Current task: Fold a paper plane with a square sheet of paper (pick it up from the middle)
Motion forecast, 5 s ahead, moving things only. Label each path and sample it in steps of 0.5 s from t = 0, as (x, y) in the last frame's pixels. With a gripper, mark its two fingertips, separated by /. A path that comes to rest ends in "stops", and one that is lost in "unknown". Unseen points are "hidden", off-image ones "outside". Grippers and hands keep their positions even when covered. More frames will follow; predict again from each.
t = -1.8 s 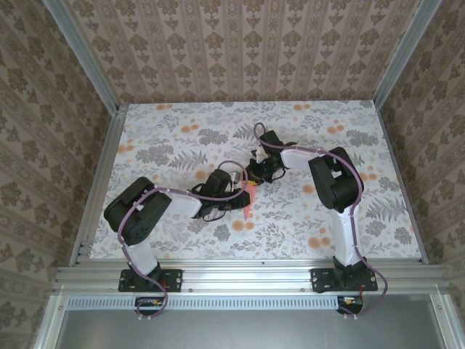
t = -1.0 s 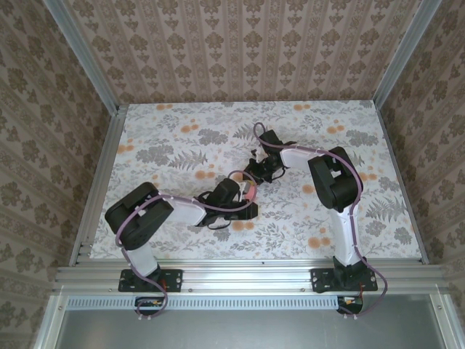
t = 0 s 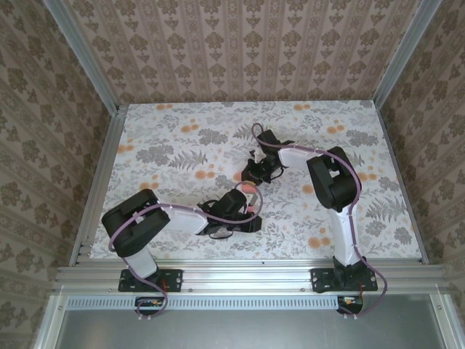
pink paper sheet: (249, 195) (250, 192) (250, 190) (250, 189) (250, 189) (247, 181) (248, 177) (247, 178) (246, 180) stops
robot's left gripper: (257, 224)/(261, 225) (248, 216)/(252, 216) (239, 199)/(247, 198) (244, 186)/(259, 186) (243, 188)/(246, 188) (240, 180)/(240, 180) (240, 177)/(240, 177) (237, 182)/(237, 182) stops
robot's right gripper: (243, 182)/(244, 183) (242, 180)/(244, 181) (255, 161)/(262, 166) (279, 162)/(291, 171) (281, 161)/(293, 170) (279, 162)/(291, 170) (262, 173)/(274, 176) (247, 183)/(254, 184) (245, 190)/(254, 190) (243, 192)/(252, 192) (241, 192)/(253, 192)

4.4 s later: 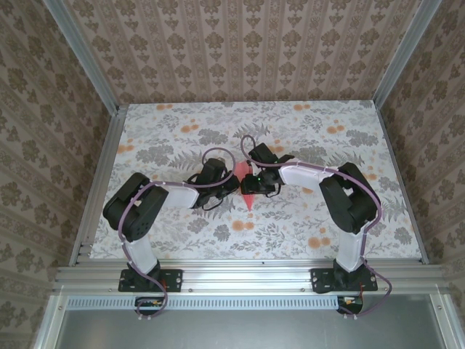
pink paper sheet: (245, 181) (245, 182) (244, 182) (244, 182) (244, 182) (244, 182) (244, 182) (245, 182) (248, 180) (252, 178) (249, 166)
robot's left gripper: (237, 183)/(238, 182) (236, 182)/(236, 182) (237, 183)/(237, 183) (237, 182)/(237, 182) (237, 183)/(237, 183) (237, 183)/(237, 183) (237, 183)/(237, 183) (227, 185)/(233, 180) (199, 187)/(211, 179) (195, 190)/(208, 182) (187, 191)/(201, 183)
robot's right gripper: (244, 192)/(253, 191) (241, 192)/(253, 192) (242, 192)/(249, 192) (240, 195)/(250, 194) (241, 194)/(248, 193) (244, 192)/(249, 191) (245, 192)/(248, 191) (252, 190)/(252, 190) (257, 185)/(259, 185) (258, 185)/(258, 185) (251, 167)/(252, 167)

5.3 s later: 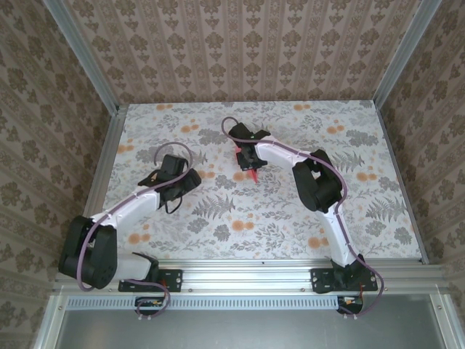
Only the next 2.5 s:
robot's left gripper: (179, 188)/(194, 179) (147, 171)/(171, 159) (123, 184)/(149, 174) (133, 175)/(159, 171) (141, 170)/(166, 170) (140, 167)/(165, 166)
robot's right gripper: (249, 165)/(253, 165) (262, 130)/(283, 130) (324, 157)/(351, 164) (326, 161)/(352, 168) (313, 161)/(339, 163) (312, 161)/(337, 162)

